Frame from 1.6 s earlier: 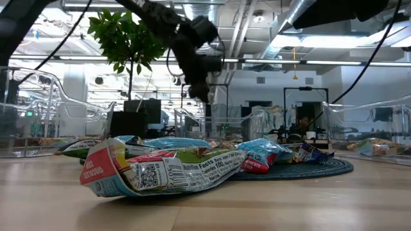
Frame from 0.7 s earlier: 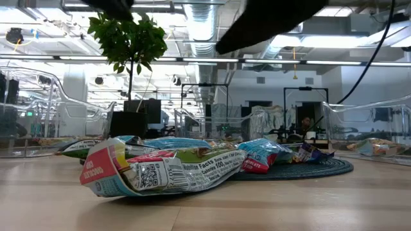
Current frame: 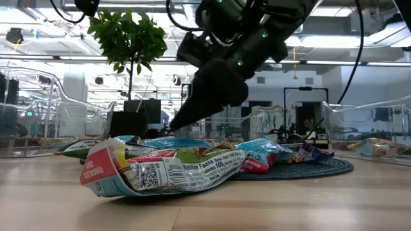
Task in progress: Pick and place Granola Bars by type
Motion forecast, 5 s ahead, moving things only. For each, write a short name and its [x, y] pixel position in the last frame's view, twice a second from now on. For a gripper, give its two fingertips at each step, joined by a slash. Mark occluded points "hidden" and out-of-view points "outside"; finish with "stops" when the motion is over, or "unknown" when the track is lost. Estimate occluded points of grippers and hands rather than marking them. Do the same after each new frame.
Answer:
light blue and orange granola bar: [176, 144] [179, 144] [182, 144] [176, 133] [207, 99] [295, 67] [345, 43] [386, 69] [387, 93] [379, 147] [376, 148]
robot's left gripper: outside [124, 1]/outside [128, 4]/outside [127, 7]/outside [125, 14]/[118, 4] [132, 10]/[124, 1] [151, 23]/[143, 17] [156, 22]/[149, 17] [153, 27]/[145, 23] [148, 38]/[141, 35] [146, 41]/[139, 38]
robot's right gripper: [174, 126]/[173, 126] [183, 147]/[182, 145] [186, 155]/[185, 153] [179, 140]/[179, 139] [211, 106]/[211, 106] [293, 77]/[293, 76] [344, 31]/[344, 31] [386, 78]/[388, 77] [394, 101]/[399, 100] [386, 101]/[398, 98] [318, 67]/[325, 67]

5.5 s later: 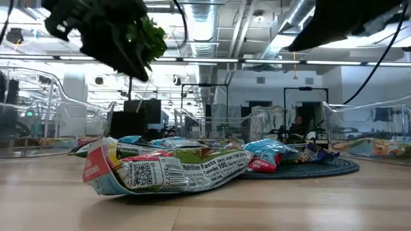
chocolate chip bar with nutrition label: [164, 169] [164, 169] [164, 169] [164, 169] [164, 169] [164, 169] [160, 168] [136, 165] [131, 159] stops
purple and green granola bar: [240, 149] [240, 149] [240, 149] [240, 149] [240, 149] [240, 149] [239, 149] [232, 151] [227, 152] stops
blue and red chocolate chip bar: [270, 155] [270, 155] [270, 155] [270, 155] [270, 155] [270, 155] [268, 155] [258, 154] [252, 153] stops
robot's left gripper: [148, 82]/[137, 78] [155, 113]/[151, 116] [149, 121]/[146, 124] [157, 86]/[140, 82] [169, 45]/[145, 41] [223, 100]/[190, 100] [222, 157]/[174, 159] [173, 175]/[130, 176] [168, 119]/[137, 113] [150, 133]/[136, 129] [155, 142]/[145, 140]
robot's right gripper: [289, 50]/[294, 50] [287, 59]/[292, 57] [286, 61]/[291, 60] [286, 62]/[291, 60] [286, 62]/[291, 60] [286, 63]/[292, 61] [287, 64]/[292, 63] [287, 64]/[292, 63] [287, 65]/[292, 64] [287, 66]/[292, 65] [282, 72]/[288, 69]

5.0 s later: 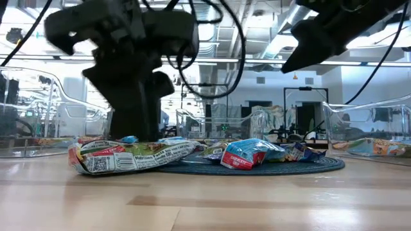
chocolate chip bar with nutrition label: [131, 157] [126, 160] [126, 160] [127, 156] [130, 151] [138, 102] [128, 69] [92, 71] [61, 88] [55, 110] [60, 136]
robot's left gripper: [155, 142]/[145, 140] [154, 146]/[143, 142] [163, 145]/[153, 140] [163, 156]/[150, 154] [156, 155]/[154, 155] [161, 128]/[161, 128] [156, 64]/[156, 64] [96, 65]/[96, 65] [69, 88]/[69, 88] [67, 91]/[64, 93] [79, 80]/[77, 84]

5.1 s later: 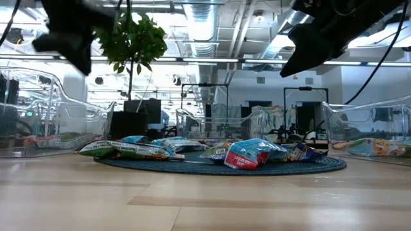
purple and green granola bar: [226, 152] [226, 152] [226, 152] [226, 152] [226, 152] [226, 152] [226, 152] [226, 153] [228, 153] [213, 133] [201, 108]
robot's left gripper: [89, 72]/[87, 75] [103, 22]/[100, 26] [87, 10]/[82, 14] [92, 7]/[88, 10] outside/[92, 1] outside outside outside stops
robot's right gripper: [281, 76]/[287, 73] [281, 76]/[287, 73] [276, 79]/[282, 76] [275, 75]/[280, 73] [246, 61]/[248, 60] [236, 55]/[232, 59] [229, 98]/[221, 100] [229, 147]/[222, 146] [228, 148]/[224, 148] [218, 139]/[218, 139] [188, 92]/[188, 92]

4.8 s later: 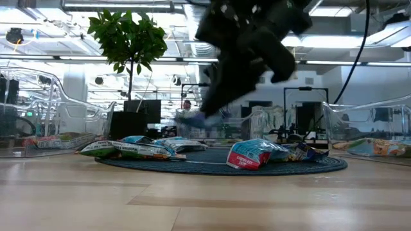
purple and green granola bar: [202, 119] [200, 91] [209, 92] [216, 110] [217, 128] [218, 142] stops
robot's left gripper: outside outside outside outside outside outside outside outside [66, 4]/[61, 7] [96, 23]/[95, 27] [126, 65]/[120, 69]
robot's right gripper: [202, 115]/[202, 115] [188, 74]/[188, 74] [208, 91]/[208, 91] [213, 100]/[213, 100] [213, 105]/[216, 105] [206, 99]/[211, 98] [193, 51]/[195, 50] [223, 52]/[222, 53] [247, 14]/[242, 18] outside [258, 6]/[253, 8]

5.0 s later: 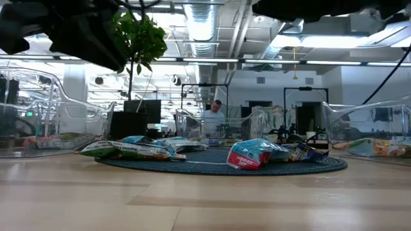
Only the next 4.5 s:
blue and red chocolate chip bar: [256, 153] [256, 153] [256, 153] [256, 153] [256, 153] [258, 154] [260, 154] [263, 154] [269, 154] [256, 151]
robot's left gripper: [126, 65]/[120, 69] [159, 71]/[155, 73] [190, 67]/[184, 63] [225, 100]/[220, 90] [239, 118]/[237, 101] [253, 141]/[254, 132] [251, 156]/[253, 151] [253, 153]/[254, 152] [253, 153]/[253, 153] [248, 126]/[248, 126]
robot's right gripper: [258, 6]/[253, 8] [255, 14]/[251, 16] [255, 15]/[251, 17] [256, 18]/[251, 20] [256, 18]/[251, 20] [257, 20]/[252, 22] [257, 21]/[252, 22] [257, 22]/[252, 23] stops

